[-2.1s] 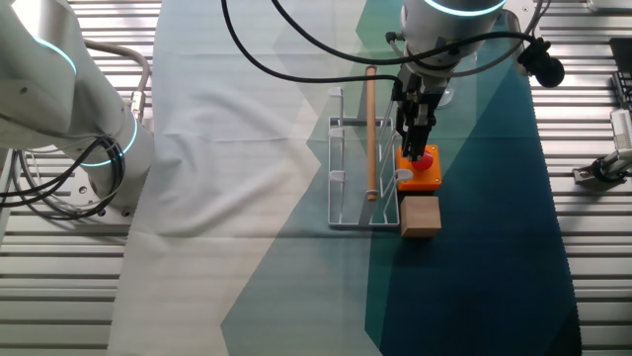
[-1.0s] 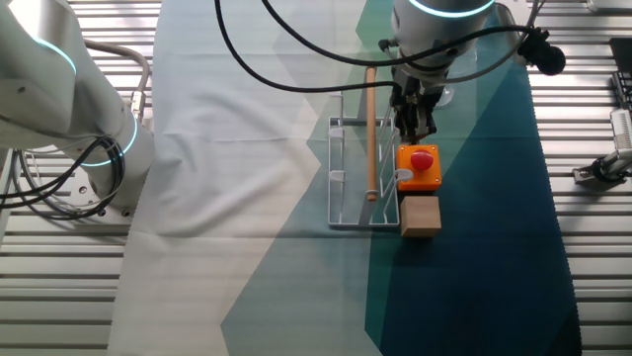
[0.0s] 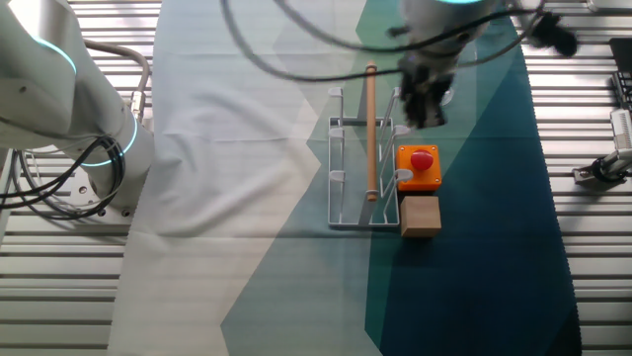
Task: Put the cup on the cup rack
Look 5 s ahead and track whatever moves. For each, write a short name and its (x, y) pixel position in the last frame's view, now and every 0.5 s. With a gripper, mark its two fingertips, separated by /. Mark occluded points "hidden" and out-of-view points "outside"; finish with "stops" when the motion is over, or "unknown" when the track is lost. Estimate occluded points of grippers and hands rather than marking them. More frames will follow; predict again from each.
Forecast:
gripper: (417, 120)/(417, 120) (432, 96)/(432, 96) (432, 68)/(432, 68) (445, 40)/(445, 40) stops

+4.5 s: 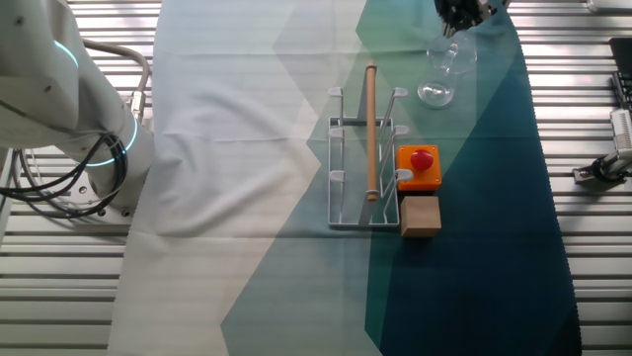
gripper: (447, 37)/(447, 37) (447, 37)/(447, 37) (446, 37)/(446, 37) (447, 37)/(447, 37) (455, 36)/(455, 36) (471, 21)/(471, 21) (480, 18)/(480, 18) (483, 17)/(483, 17) (489, 15)/(489, 15) stops

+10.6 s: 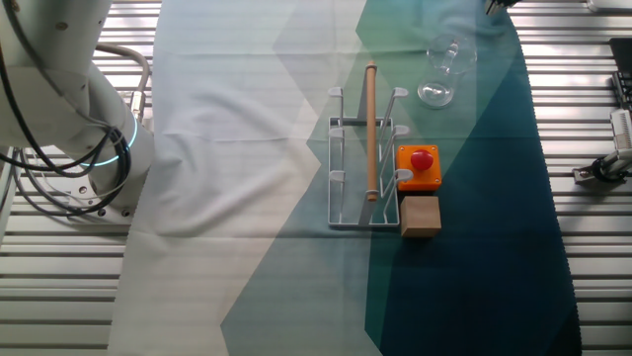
gripper: (488, 16)/(488, 16) (478, 20)/(478, 20) (476, 19)/(476, 19) (469, 22)/(469, 22) (463, 27)/(463, 27) (462, 27)/(462, 27) (459, 29)/(459, 29) stops

